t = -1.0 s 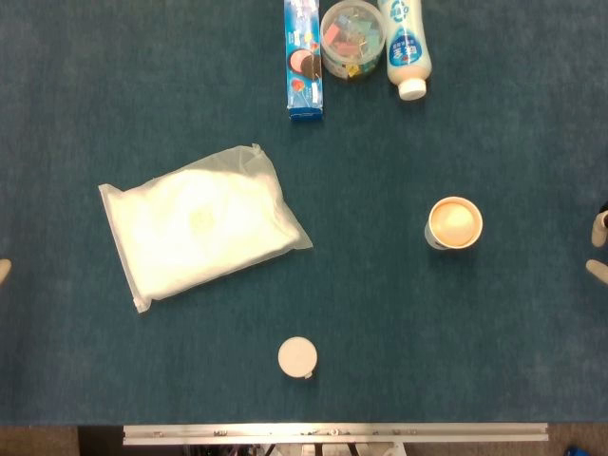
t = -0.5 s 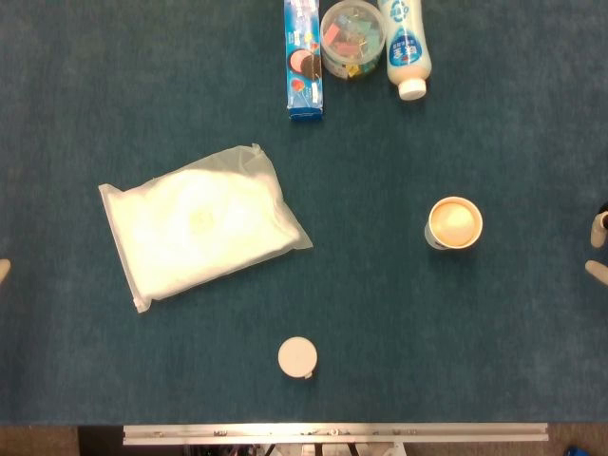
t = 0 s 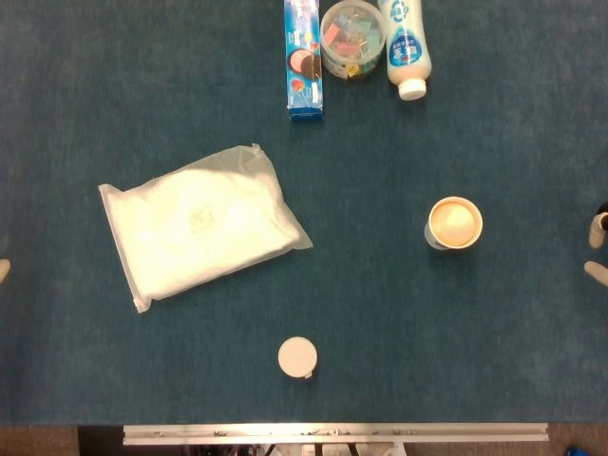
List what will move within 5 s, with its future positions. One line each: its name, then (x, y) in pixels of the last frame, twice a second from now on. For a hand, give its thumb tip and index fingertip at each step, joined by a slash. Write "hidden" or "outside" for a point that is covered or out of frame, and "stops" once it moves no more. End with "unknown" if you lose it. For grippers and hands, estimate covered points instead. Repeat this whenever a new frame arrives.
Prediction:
right robot hand: (587, 265)/(595, 245) (581, 272)/(565, 205) (588, 240)/(548, 212) (542, 236)/(503, 209) (507, 240)/(467, 219) (503, 239)/(463, 218) (486, 247)/(447, 225) (487, 247)/(448, 224) (489, 255)/(448, 232) (496, 254)/(461, 237) (500, 250)/(464, 232)

